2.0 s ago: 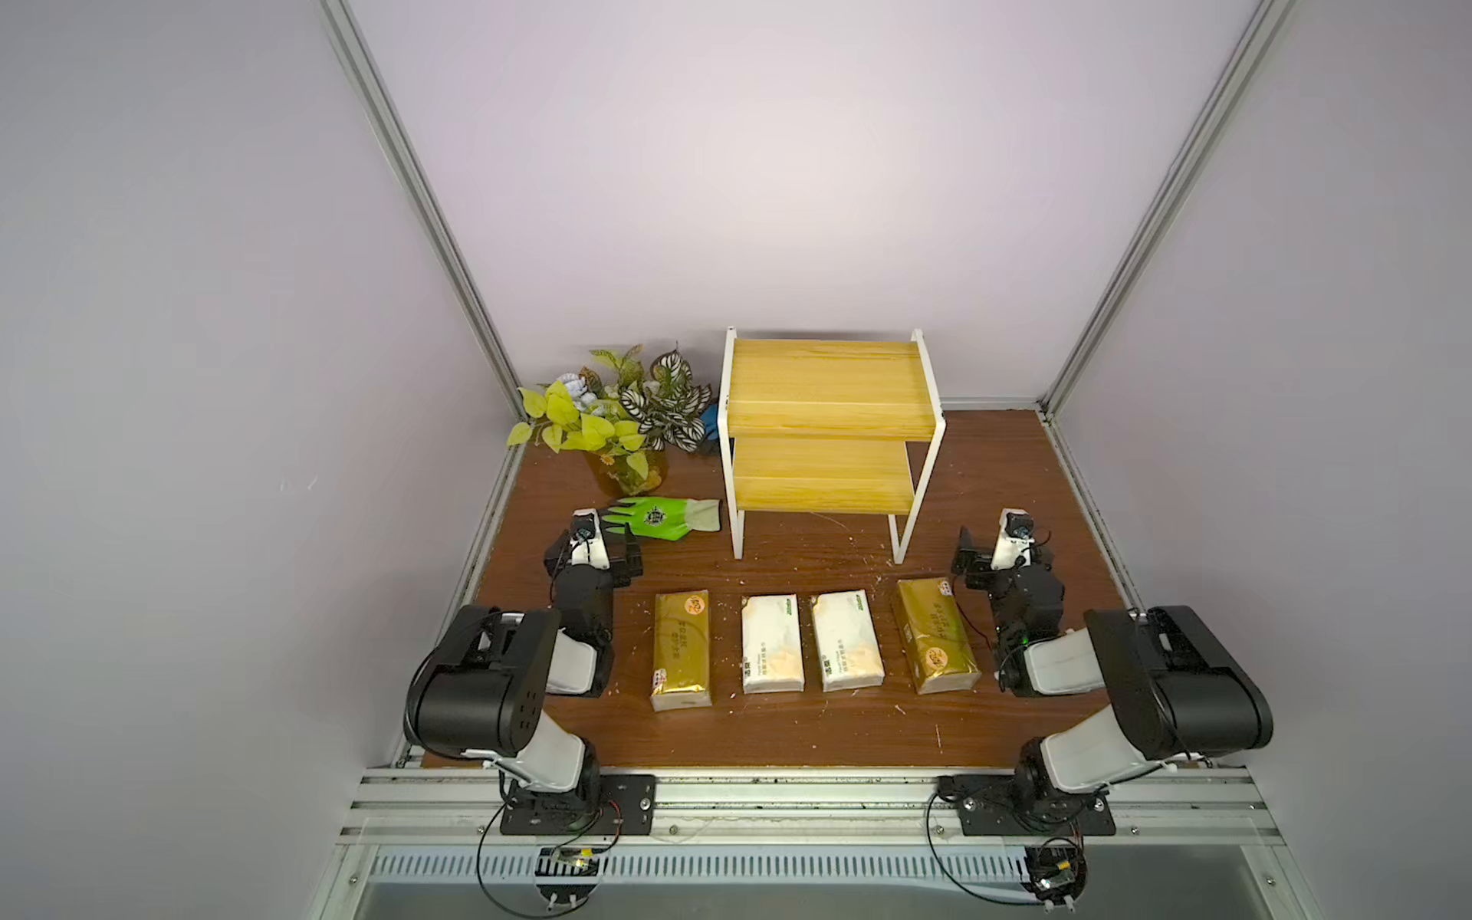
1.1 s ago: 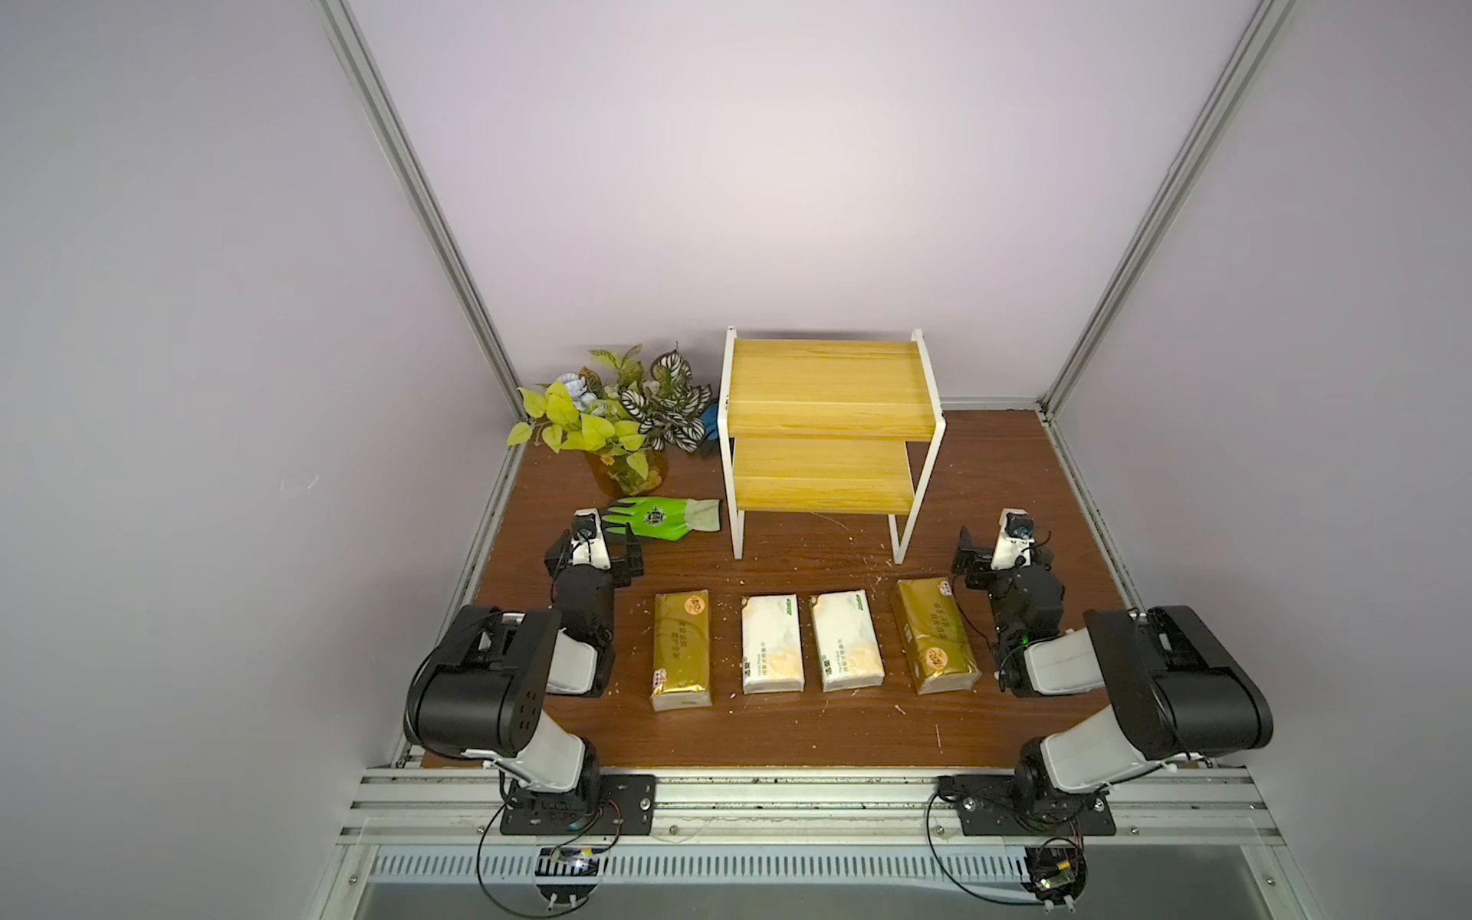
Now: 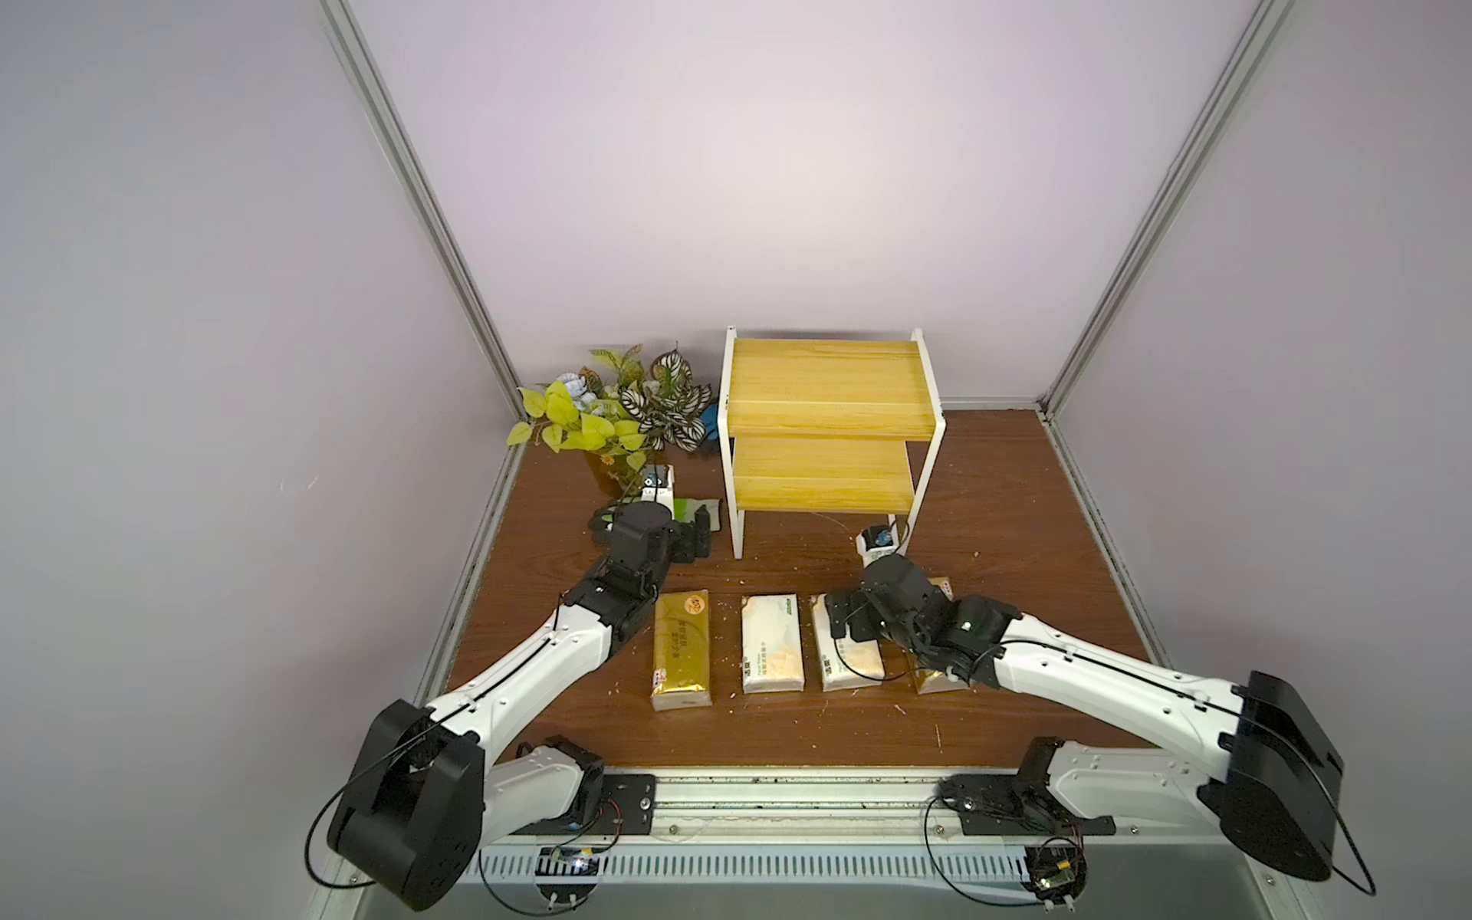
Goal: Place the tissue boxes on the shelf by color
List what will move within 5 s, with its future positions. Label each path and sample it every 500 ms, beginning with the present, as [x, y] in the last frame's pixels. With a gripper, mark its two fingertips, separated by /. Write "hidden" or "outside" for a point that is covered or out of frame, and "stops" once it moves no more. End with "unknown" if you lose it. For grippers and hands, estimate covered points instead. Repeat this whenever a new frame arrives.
white tissue pack: [846, 639] [846, 639] [846, 639] [844, 642] [842, 644] [840, 644] [841, 643] [852, 632] [868, 585] [886, 511] [879, 476]
left gripper: [628, 504]/[702, 508] [644, 513]/[715, 520] [646, 522]/[718, 529] [651, 534]/[720, 540] [655, 538]/[727, 547] stops
right gripper: [828, 598]/[899, 586] [814, 635]/[886, 628] [819, 651]/[890, 644] [821, 660]/[890, 653] [817, 665]/[888, 660] [813, 670]/[883, 663] [816, 670]/[879, 664] [824, 657]/[884, 653] [838, 613]/[900, 609] [853, 540]/[915, 538] [846, 504]/[909, 501]

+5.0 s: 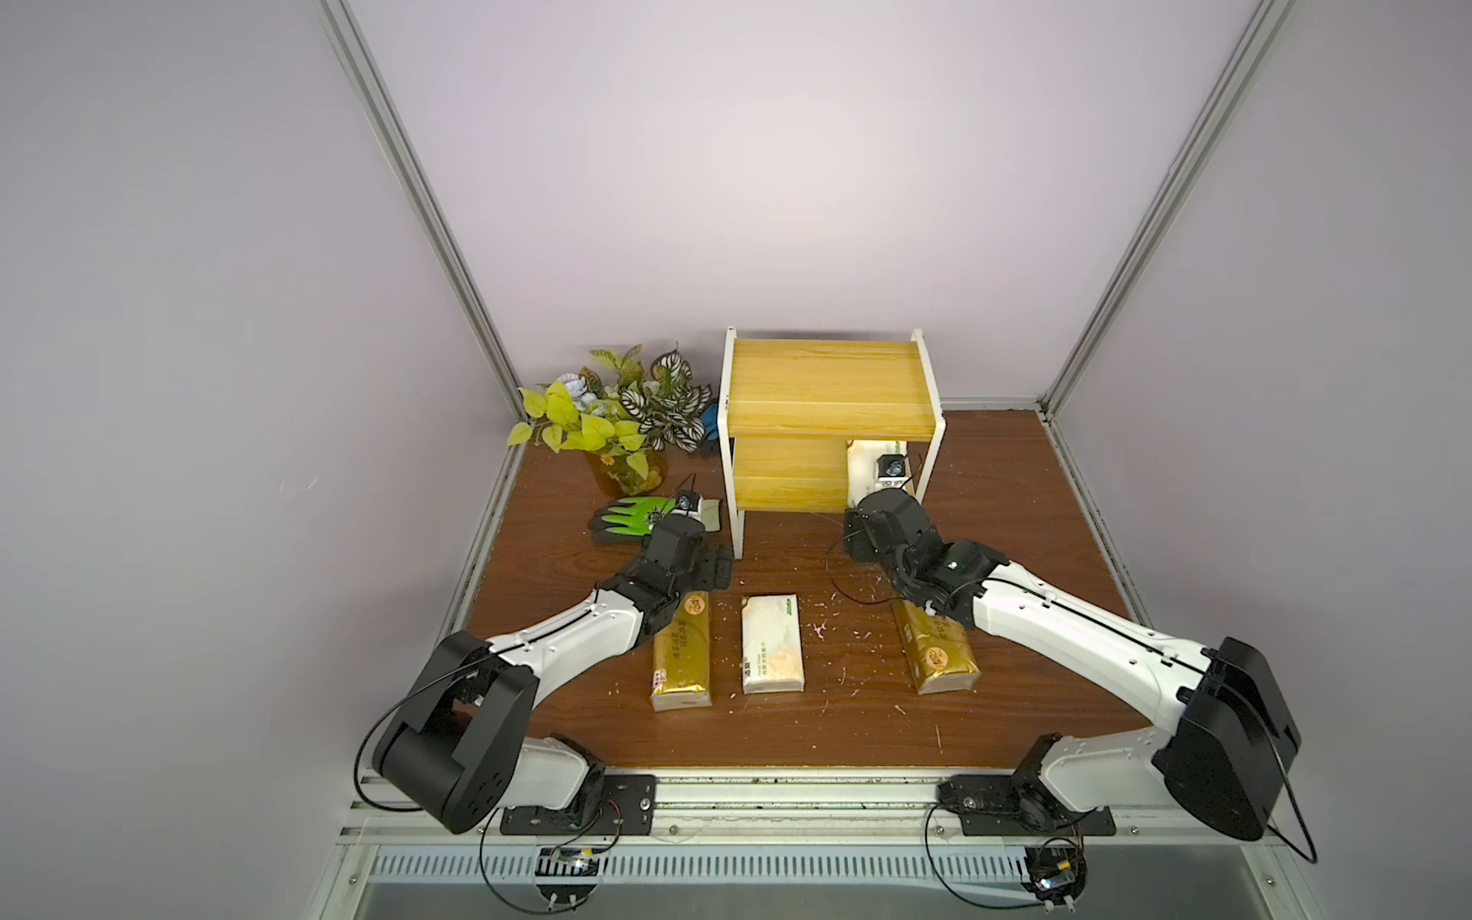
left gripper: [665, 538]/[729, 547] [662, 538]/[727, 547] [662, 538]/[727, 547] [662, 538]/[727, 547] [674, 544]/[738, 556] [734, 575]/[796, 596] [757, 626]/[823, 635] [761, 635]/[833, 642] [753, 667]/[822, 676] [756, 682]/[825, 689] [739, 677]/[805, 687]
right gripper: [846, 504]/[909, 501] [844, 490]/[906, 488] [838, 482]/[913, 481] [854, 495]/[932, 495] [869, 536]/[944, 532] [842, 559]/[915, 550] [853, 573]/[925, 561] [853, 587]/[925, 570] [853, 597]/[925, 581] stops

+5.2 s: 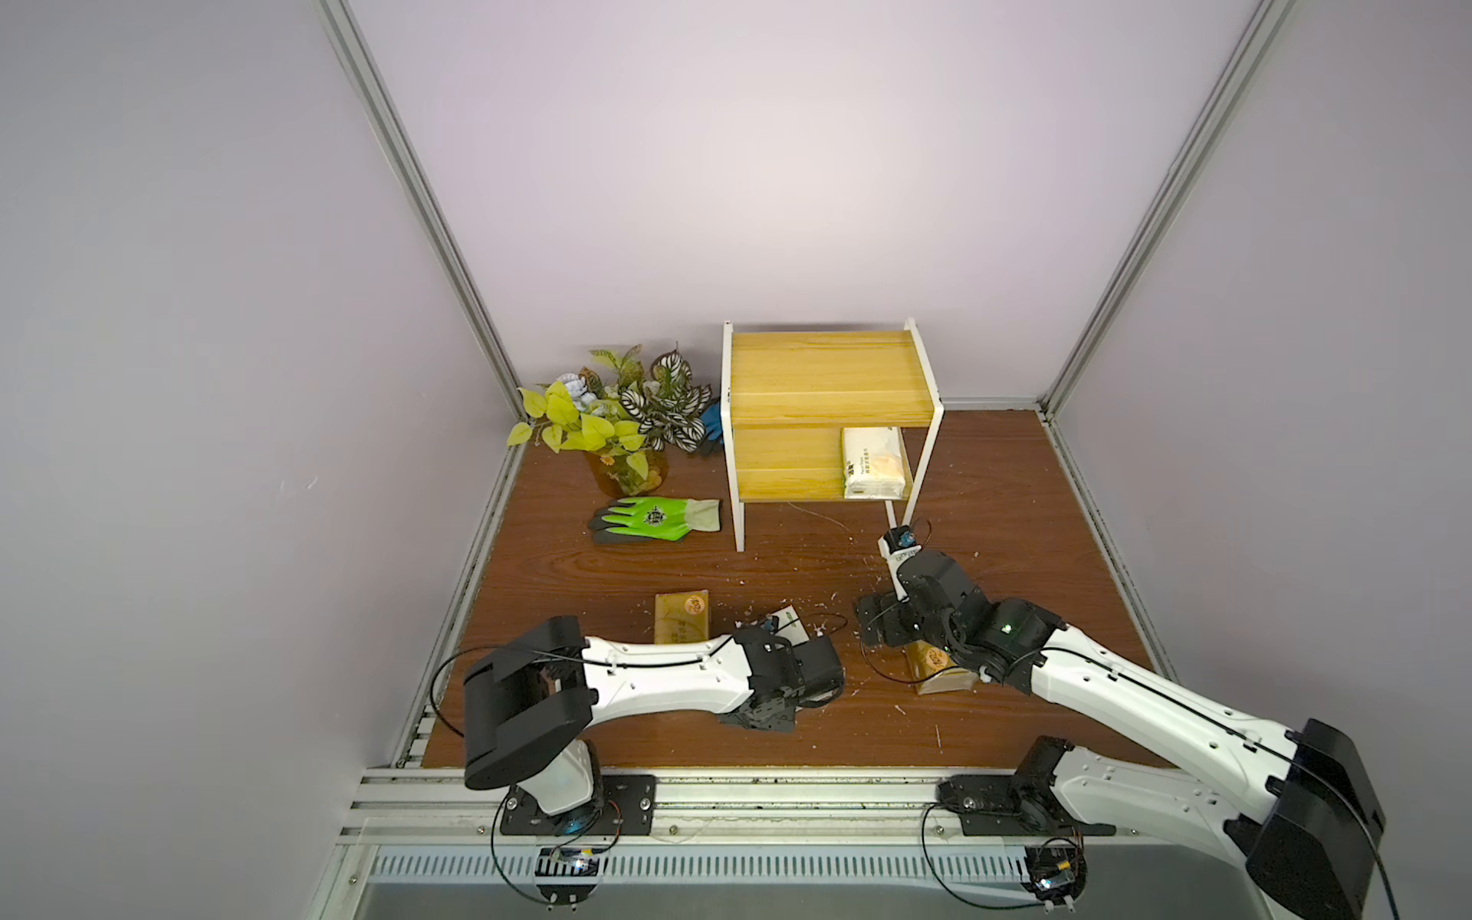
white tissue pack: [789, 660] [791, 660] [791, 660] [789, 662] [792, 655] [795, 643] [790, 625] [786, 613] stops
left gripper: [731, 674]/[796, 685] [725, 655]/[796, 660] [718, 662]/[784, 669] [707, 640]/[772, 643] [720, 626]/[785, 630] [734, 610]/[798, 615] [739, 596]/[802, 611] [746, 595]/[807, 621] stops
right gripper: [858, 603]/[929, 586] [865, 637]/[931, 607] [856, 674]/[909, 632] [843, 652]/[898, 618] [833, 643]/[886, 609] [823, 633]/[875, 598] [818, 619]/[875, 587] [819, 610]/[883, 582] [833, 605]/[902, 583] [845, 606]/[914, 587] [850, 609]/[919, 591]

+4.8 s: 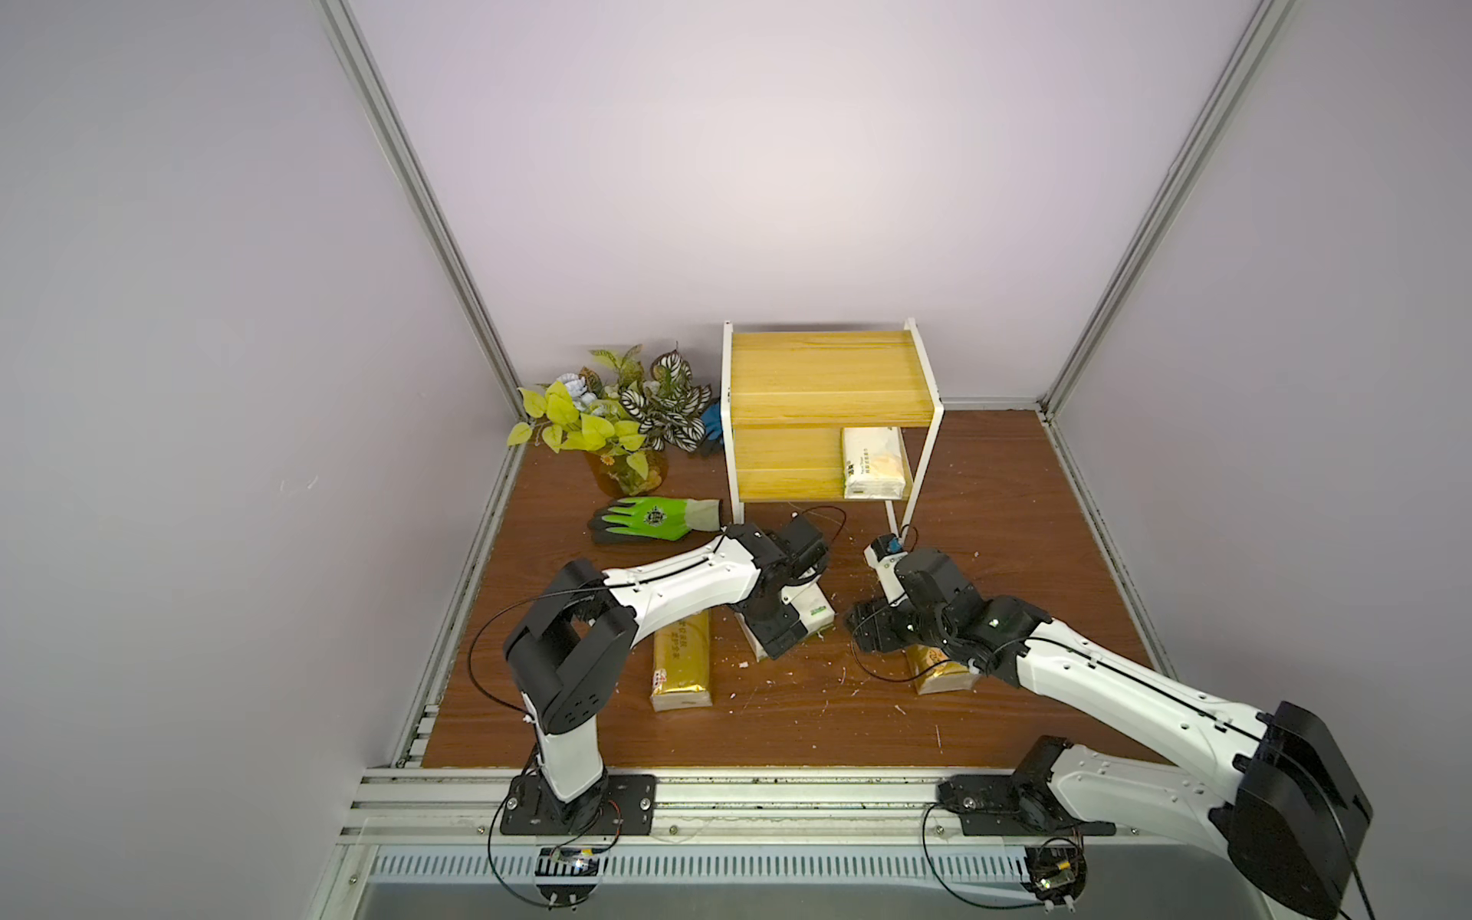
white tissue pack: [784, 605] [782, 602] [779, 599] [779, 586] [781, 572] [801, 529] [812, 490] [804, 466] stops
left gripper: [754, 603]/[805, 630] [751, 601]/[800, 630] [747, 599]/[795, 629] [747, 587]/[801, 614] [749, 574]/[810, 596] [770, 537]/[830, 552] [782, 499]/[842, 509] [774, 478]/[834, 485] [771, 478]/[832, 484] [767, 477]/[833, 483] [760, 474]/[838, 483]

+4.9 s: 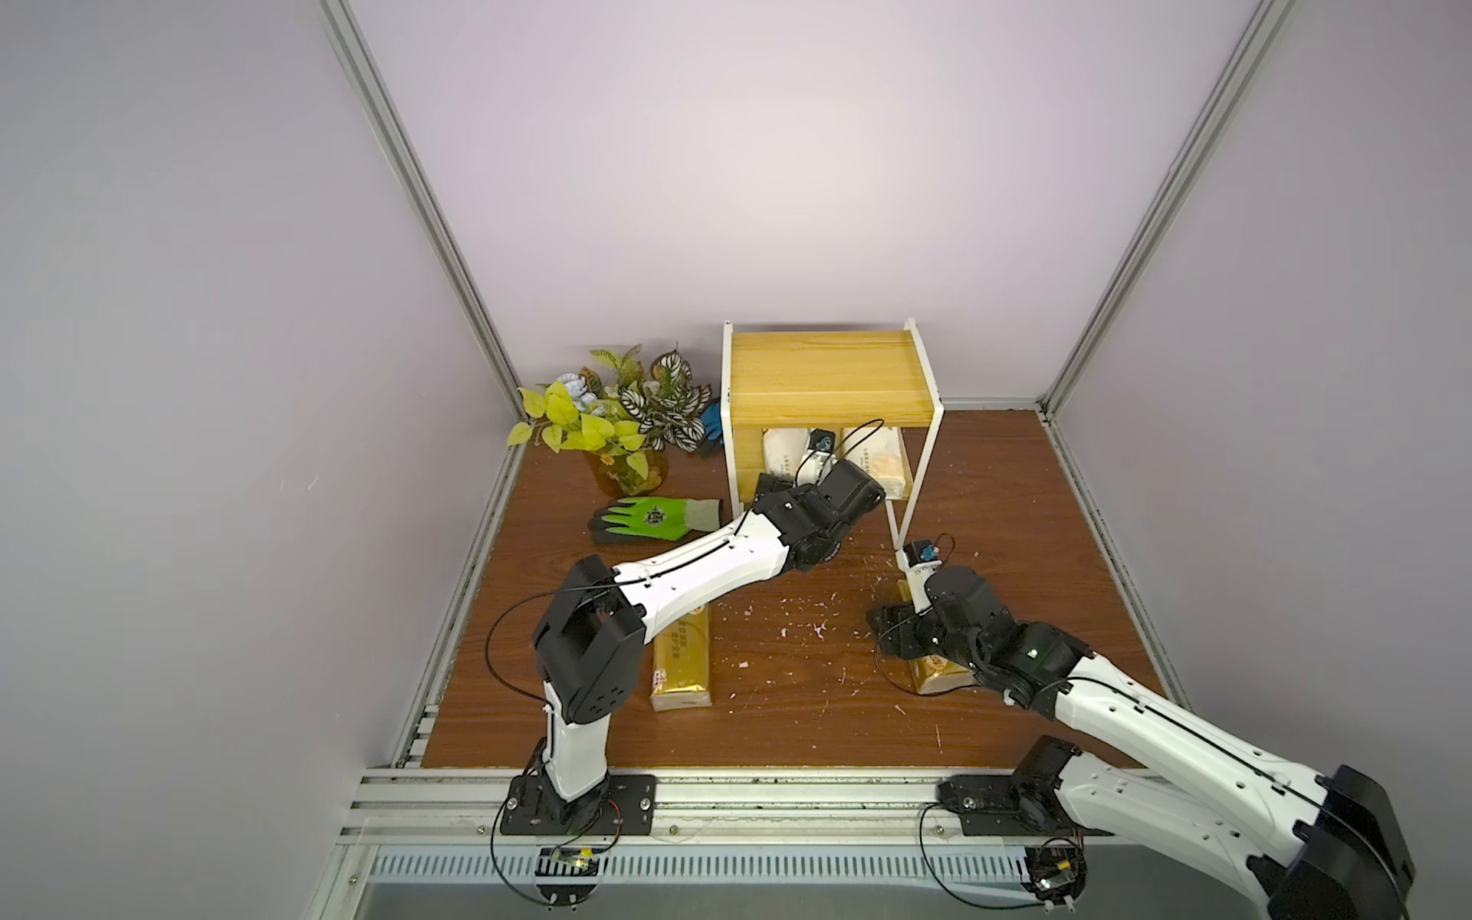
left gripper: [761, 474]/[839, 483] [750, 476]/[828, 485] [757, 495]/[836, 508] [761, 506]/[823, 517] [780, 508]/[810, 515] [780, 488]/[805, 492] [763, 488]/[791, 492] [743, 528]/[793, 536] [739, 538]/[801, 549] stops
right gripper: [869, 609]/[941, 596] [869, 614]/[941, 600] [869, 616]/[941, 602] [869, 616]/[941, 603] [869, 616]/[941, 603] [874, 616]/[945, 603] [876, 616]/[949, 603] [886, 612]/[960, 603] [894, 622]/[965, 615] [905, 637]/[973, 631] [911, 649]/[975, 645]

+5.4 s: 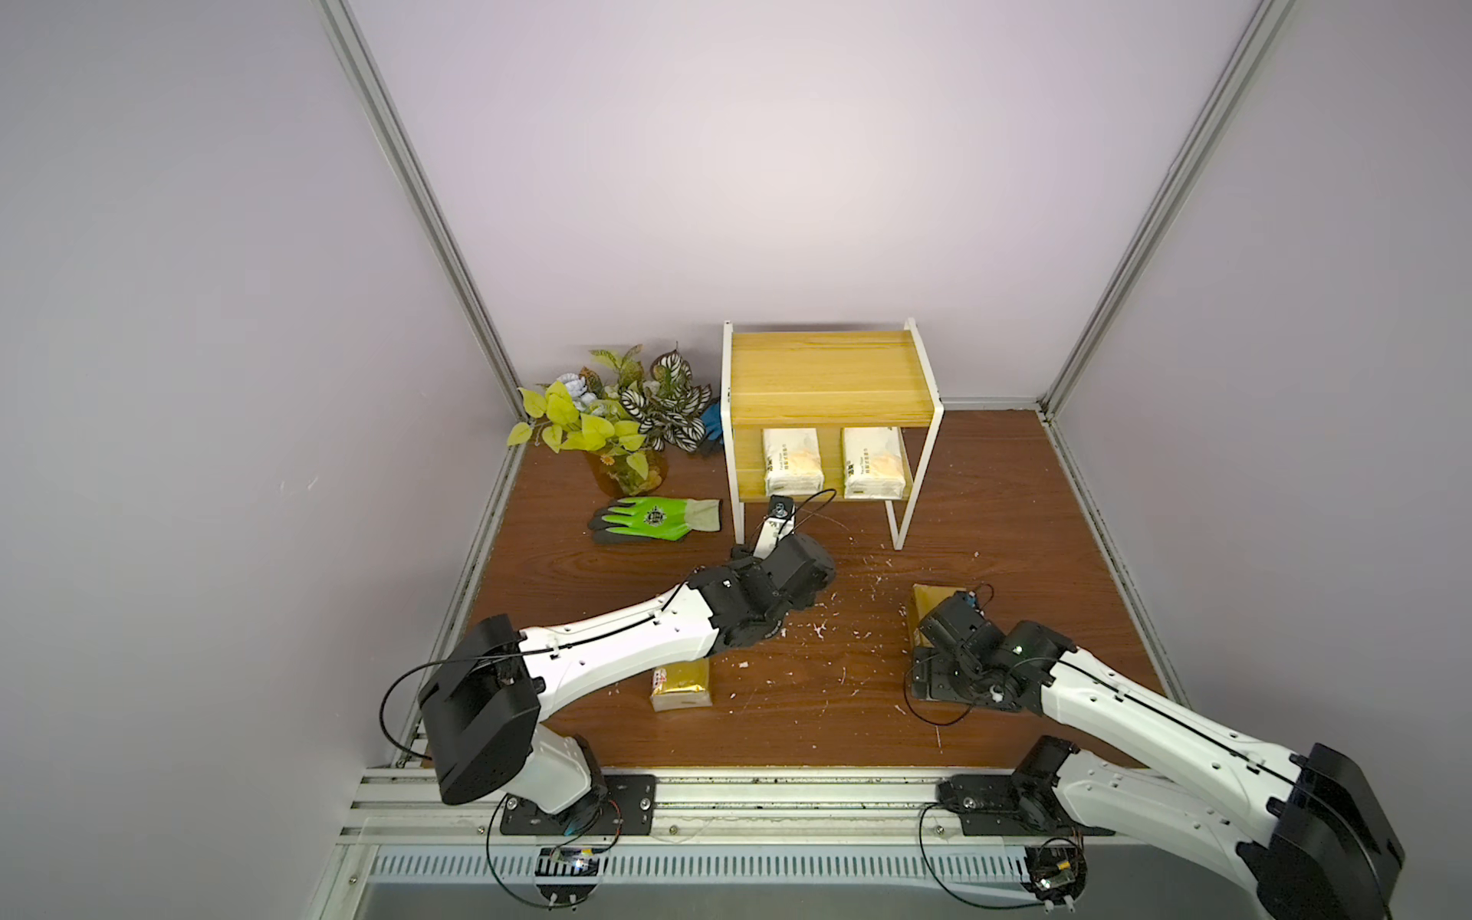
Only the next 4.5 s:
gold tissue pack: [945, 642] [938, 630] [932, 599] [945, 522] [946, 445] [899, 384] [896, 362] [891, 344] [882, 346] [879, 349]
left gripper: [734, 545]/[803, 557] [743, 545]/[810, 558] [756, 542]/[821, 558] [761, 534]/[827, 550] [760, 531]/[826, 547] [757, 531]/[823, 547] [754, 530]/[820, 546] [748, 527]/[817, 543] stops
right gripper: [913, 658]/[975, 655] [916, 647]/[969, 645] [919, 620]/[966, 619] [929, 551]/[977, 550] [929, 480]/[978, 476] [890, 421]/[936, 416] [886, 395]/[932, 391] [878, 376]/[926, 372] [865, 375]/[937, 372] [882, 380]/[968, 381]

